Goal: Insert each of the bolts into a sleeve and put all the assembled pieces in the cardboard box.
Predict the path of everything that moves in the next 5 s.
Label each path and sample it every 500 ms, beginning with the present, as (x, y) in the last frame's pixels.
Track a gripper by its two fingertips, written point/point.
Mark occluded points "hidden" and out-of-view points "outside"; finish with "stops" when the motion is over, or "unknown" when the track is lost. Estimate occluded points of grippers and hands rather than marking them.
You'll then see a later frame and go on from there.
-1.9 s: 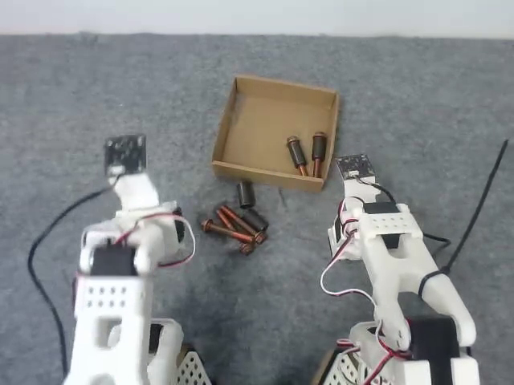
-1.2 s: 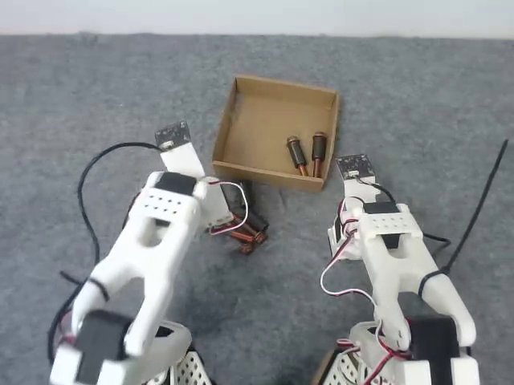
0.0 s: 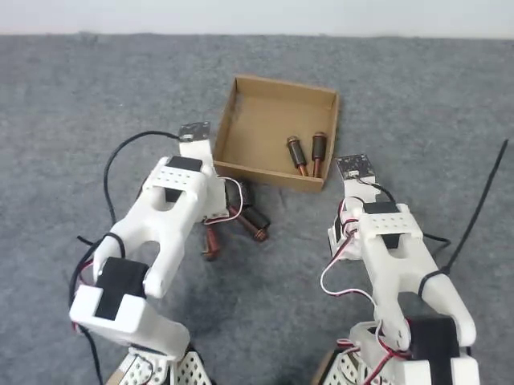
copper bolt: hidden (217, 226) (217, 226) (224, 224) (223, 222) (219, 222) (210, 225) (205, 196) (201, 189) (200, 183) (200, 183)
copper bolt: (245, 221) (245, 221) (245, 221) (248, 220) (250, 217) stops
left gripper: (206, 211)/(225, 208) (206, 208)/(226, 210) (208, 211)/(226, 215) (217, 212)/(232, 214) (217, 210)/(230, 210) (213, 208)/(225, 208) (205, 209)/(216, 211) (201, 195)/(212, 196) (195, 181)/(206, 182) (193, 176)/(205, 176) (193, 176)/(205, 177)
right gripper: (341, 226)/(359, 224) (341, 226)/(359, 224) (341, 226)/(359, 224) (341, 226)/(359, 224) (341, 226)/(359, 224) (341, 226)/(359, 224) (341, 226)/(359, 224) (341, 226)/(359, 224) (341, 225)/(359, 223) (342, 191)/(360, 188) (334, 148)/(352, 145)

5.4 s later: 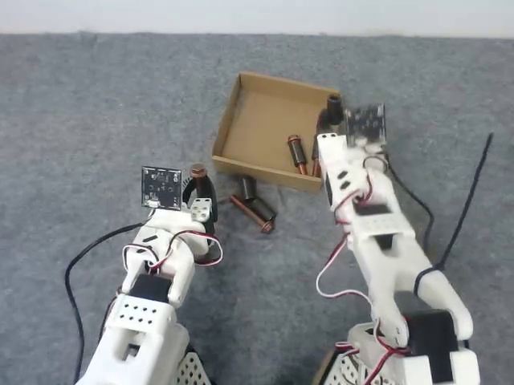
copper bolt: (200, 184) (200, 184) (200, 182) (207, 160) (234, 125) (267, 120) (283, 129) (295, 140) (296, 146) (296, 147) (295, 151)
black sleeve: (335, 108) (333, 137) (332, 163) (326, 179) (319, 180) (313, 182) (305, 184) stops
left gripper: (193, 177)/(205, 178) (193, 177)/(205, 178) (194, 176)/(206, 176) (200, 152)/(214, 153) (228, 115)/(243, 116) (260, 110)/(275, 111) (277, 119)/(291, 120) (289, 129)/(303, 132) (289, 136)/(304, 138) (289, 136)/(304, 139) (288, 141)/(303, 144)
right gripper: (325, 113)/(345, 111) (324, 142)/(342, 138) (322, 168)/(341, 164) (318, 183)/(335, 179) (310, 184)/(328, 180) (305, 186)/(322, 181) (296, 188)/(314, 183) stops

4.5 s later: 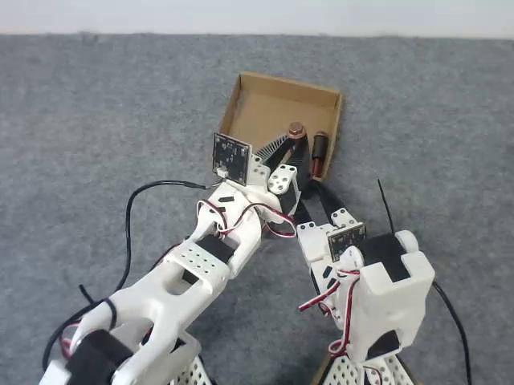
copper bolt: (296, 147) (295, 151) (299, 161) (305, 174) (309, 178) (313, 183) (317, 184) (323, 176) (317, 139) (309, 110) (310, 129)
black sleeve: (305, 184) (305, 184) (305, 184) (307, 184) (310, 184) (312, 184) (317, 183) (323, 175) (317, 138) (308, 108) (309, 125)
left gripper: (289, 136)/(304, 139) (288, 141)/(303, 144) (292, 152)/(306, 155) (297, 164)/(310, 167) (282, 155)/(302, 158) (267, 147)/(294, 150) (220, 153)/(243, 154) (139, 179)/(148, 178) (134, 186)/(143, 185) stops
right gripper: (296, 188)/(314, 183) (296, 188)/(314, 183) (297, 188)/(315, 183) (299, 188)/(316, 183) (302, 187)/(319, 182) (304, 186)/(322, 182) (308, 185)/(326, 180) (313, 177)/(332, 172) (308, 140)/(327, 135) (300, 110)/(318, 105) (301, 127)/(318, 123)

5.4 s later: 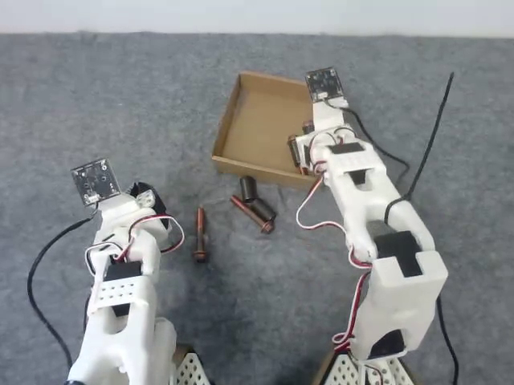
copper bolt: (312, 144) (312, 146) (288, 159) hidden hidden hidden hidden hidden hidden (288, 159) (288, 159)
black sleeve: (312, 140) (312, 142) (286, 156) hidden hidden hidden hidden hidden hidden (286, 156) (286, 156)
left gripper: (134, 185)/(144, 184) (134, 185)/(144, 184) (134, 185)/(144, 184) (134, 185)/(144, 184) (134, 185)/(144, 184) (134, 185)/(144, 184) (134, 185)/(144, 184) (134, 185)/(144, 184) (134, 185)/(144, 184) (140, 190)/(150, 188) (155, 201)/(164, 199)
right gripper: (304, 143)/(320, 138) (303, 144)/(322, 140) (308, 139)/(331, 135) (278, 167)/(299, 160) (251, 189)/(271, 179) (241, 189)/(261, 179) (240, 192)/(258, 184) (242, 189)/(258, 181) (274, 180)/(290, 173) (338, 190)/(356, 187) (388, 227)/(405, 230)

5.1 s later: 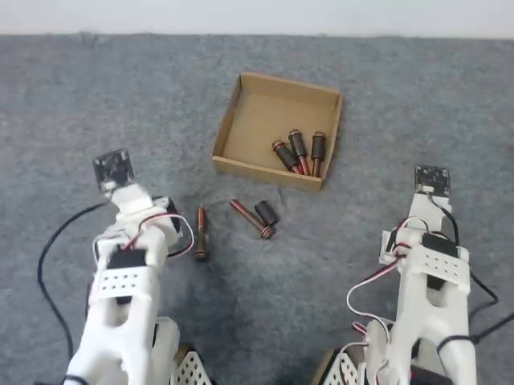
copper bolt: (252, 219) (252, 219) (252, 219) (252, 219) (252, 219) hidden (234, 229) (228, 226) (227, 221) (226, 215) (206, 201)
left gripper: (157, 204)/(167, 201) (191, 205)/(199, 210) (224, 206)/(230, 219) (245, 210)/(248, 230) (252, 211)/(253, 228) (251, 215)/(252, 226) (241, 216)/(248, 224) (231, 210)/(242, 218) (229, 205)/(241, 212) (227, 199)/(239, 205) (204, 185)/(216, 188)
right gripper: (398, 235)/(415, 238) (398, 235)/(416, 239) (398, 236)/(416, 239) (397, 236)/(414, 239) (394, 236)/(412, 238) (394, 236)/(411, 237) (394, 236)/(411, 237) (394, 236)/(411, 237) (394, 236)/(411, 237) (392, 235)/(410, 237) (378, 223)/(396, 222)

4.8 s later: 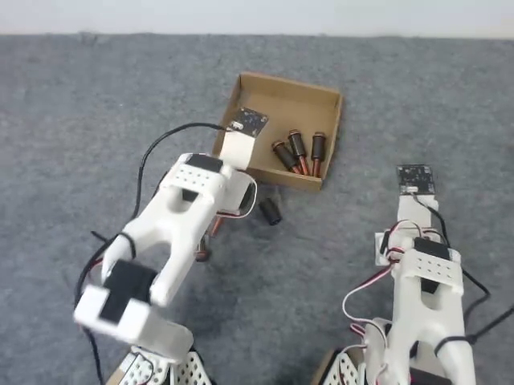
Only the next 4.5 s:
copper bolt: (225, 212) (178, 184) (173, 182) (168, 181) (165, 180) (167, 174) (177, 150) (187, 127) (206, 125) (225, 145)
black sleeve: hidden (367, 201) (332, 182) (297, 164) (276, 172) (267, 192) stops
left gripper: (226, 194)/(238, 199) (171, 172)/(183, 171) (165, 171)/(177, 169) (160, 170)/(172, 167) (157, 169)/(169, 166) (160, 163)/(172, 161) (170, 140)/(183, 138) (181, 116)/(195, 115) (200, 114)/(214, 115) (218, 134)/(233, 135)
right gripper: (390, 235)/(407, 236) (361, 205)/(379, 201) (325, 187)/(343, 181) (289, 169)/(307, 162) (267, 177)/(285, 170) (258, 197)/(275, 189) stops

